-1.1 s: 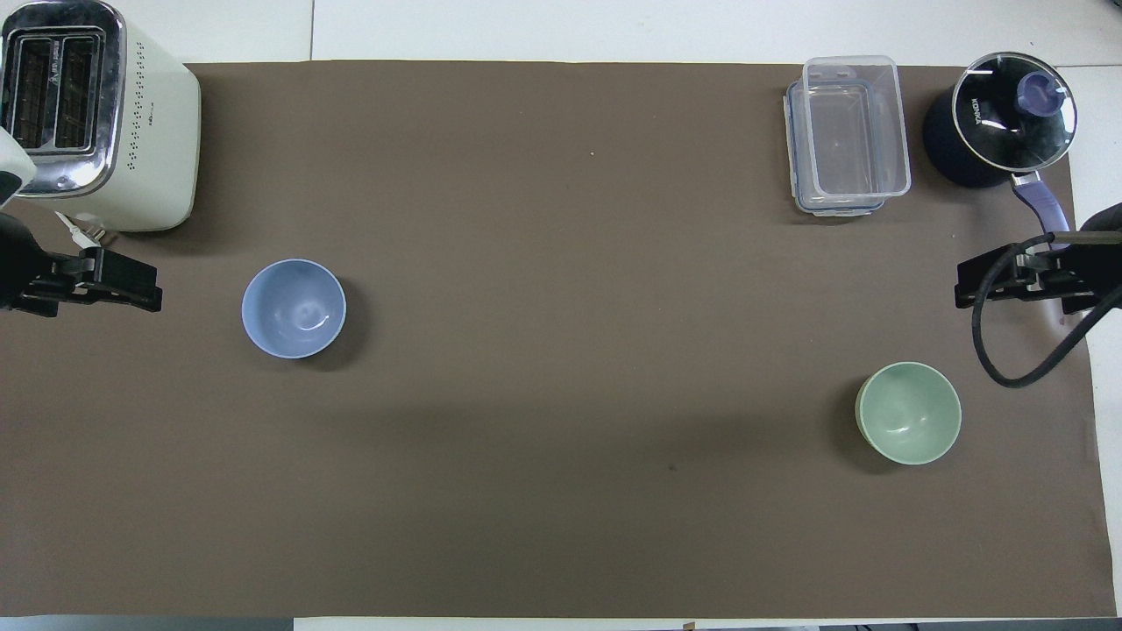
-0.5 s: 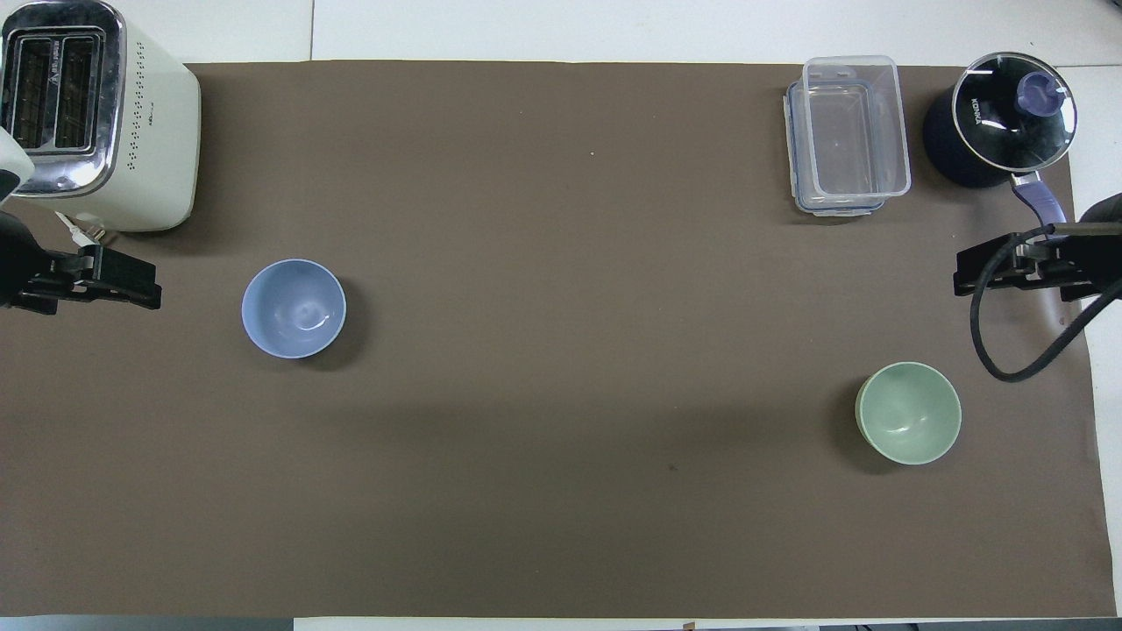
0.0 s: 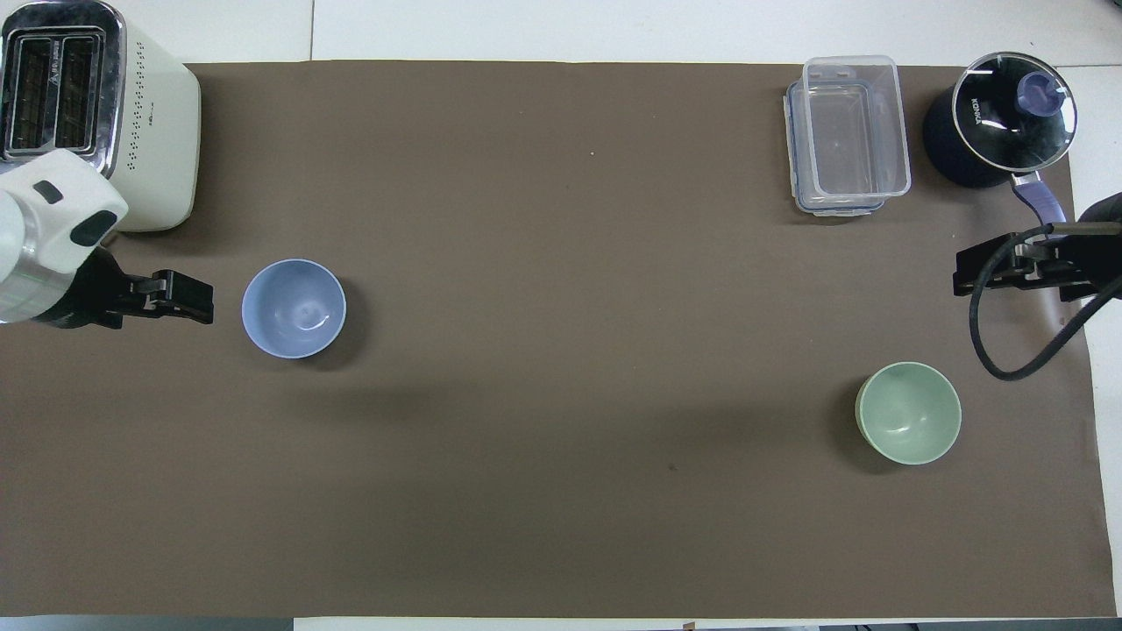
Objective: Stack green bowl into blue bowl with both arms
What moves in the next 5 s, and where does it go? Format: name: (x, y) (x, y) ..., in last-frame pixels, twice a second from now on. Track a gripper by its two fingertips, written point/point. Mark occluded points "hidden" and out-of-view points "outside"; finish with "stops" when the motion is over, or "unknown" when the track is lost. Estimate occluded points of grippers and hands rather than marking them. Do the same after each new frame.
blue bowl: (293, 308) (293, 308) (293, 308) (304, 318) (370, 298) (513, 341) (562, 369) (559, 372) (559, 372) (559, 372) hidden
green bowl: (910, 414) (910, 414) (910, 414) (910, 414) (910, 414) (910, 414) (905, 407) (868, 391) (732, 381) (600, 368) (558, 370)
robot's left gripper: (202, 310)/(115, 316) (265, 326)/(196, 330) (285, 323)/(239, 325) (263, 319)/(259, 320) (306, 305)/(303, 306) (484, 356)/(480, 357) (523, 382)/(519, 383) (526, 364)/(497, 374) (402, 284)/(335, 308) (238, 274)/(159, 279) (176, 311)/(86, 302)
robot's right gripper: (1062, 289)/(961, 284) (1049, 297)/(952, 292) (1016, 343)/(935, 340) (1007, 374)/(936, 374) (980, 390)/(918, 393) (972, 398)/(924, 403) (953, 400)/(951, 400) (921, 380)/(919, 380) (779, 377)/(776, 378) (643, 357)/(640, 357) (605, 363)/(602, 363)

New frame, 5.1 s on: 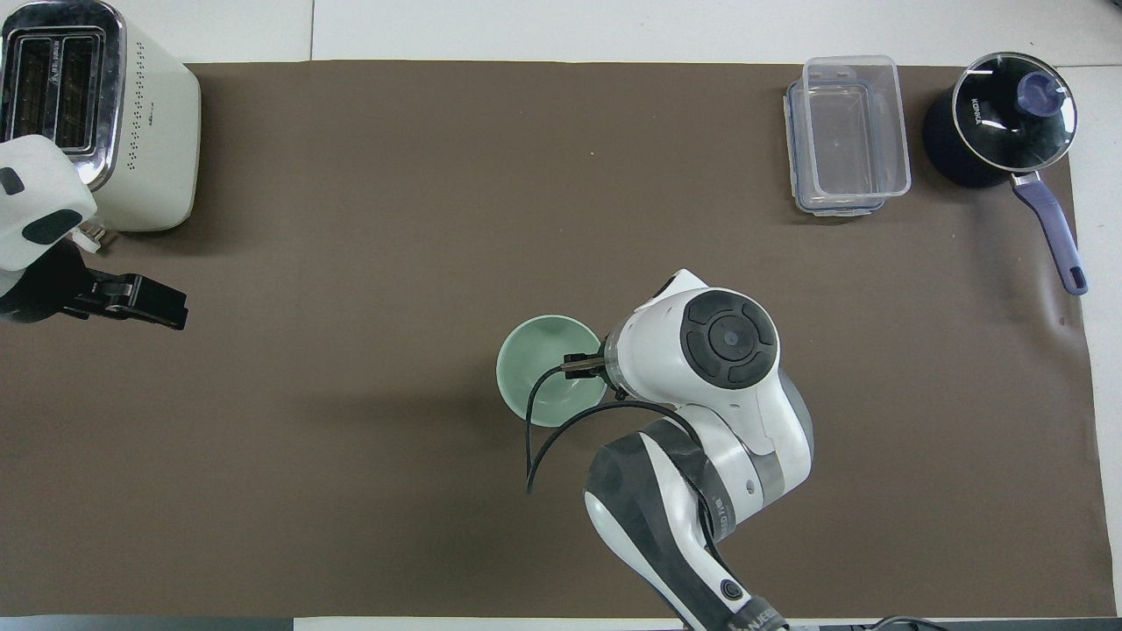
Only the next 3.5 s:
robot's right gripper: (604, 366)/(601, 366) (610, 374)/(607, 374) (611, 374)/(609, 374) (637, 364)/(592, 367) (795, 327)/(725, 323) (946, 305)/(866, 297) (1007, 275)/(915, 269) (1052, 286)/(955, 276)

